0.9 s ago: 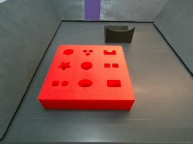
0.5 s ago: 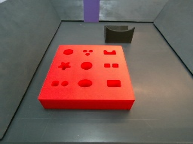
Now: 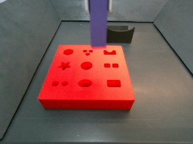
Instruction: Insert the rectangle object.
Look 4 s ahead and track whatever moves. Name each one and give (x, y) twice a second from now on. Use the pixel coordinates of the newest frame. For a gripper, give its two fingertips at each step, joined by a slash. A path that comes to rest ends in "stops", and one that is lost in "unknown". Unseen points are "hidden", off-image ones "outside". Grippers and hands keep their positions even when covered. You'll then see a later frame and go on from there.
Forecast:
purple rectangular block: (99, 21) (115, 46) (119, 56) (119, 63) (116, 66) (118, 68) (118, 68) (117, 67) (116, 70)
gripper: (107, 6)/(87, 7) (123, 36)/(103, 38) (126, 49)/(108, 50) (127, 58)/(110, 59) (124, 61)/(108, 61) (125, 63)/(108, 64) (128, 62)/(111, 63) (126, 61)/(109, 62) (124, 63)/(108, 63)

